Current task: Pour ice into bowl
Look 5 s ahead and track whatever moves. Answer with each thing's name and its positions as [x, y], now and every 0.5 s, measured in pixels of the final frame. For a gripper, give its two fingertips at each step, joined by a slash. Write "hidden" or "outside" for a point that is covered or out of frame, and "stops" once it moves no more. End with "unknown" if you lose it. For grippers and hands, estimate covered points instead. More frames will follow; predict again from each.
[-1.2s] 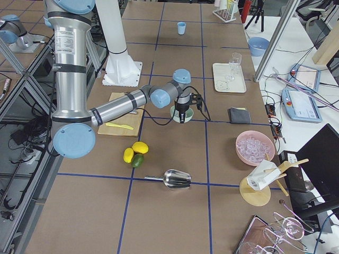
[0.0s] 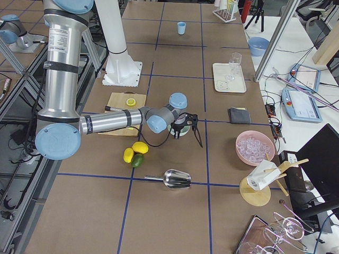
robot's left gripper: outside/[191, 1] outside/[191, 1] outside/[191, 1] outside/[190, 0] outside outside outside outside outside outside outside
robot's right gripper: [177, 136]/[177, 136] [177, 138]/[176, 139] [179, 132]/[178, 141] [185, 127]/[183, 142] [187, 141]/[188, 158] [188, 146]/[191, 163] [191, 144]/[195, 161] [192, 143]/[196, 160] [190, 142]/[194, 159] [186, 146]/[191, 163] [185, 147]/[190, 164]

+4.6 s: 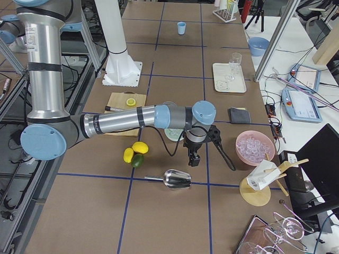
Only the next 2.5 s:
robot's right gripper: [185, 147]/[190, 164] [184, 148]/[189, 165] [181, 151]/[185, 168] [178, 153]/[182, 171] [179, 152]/[183, 170] [181, 150]/[184, 167]

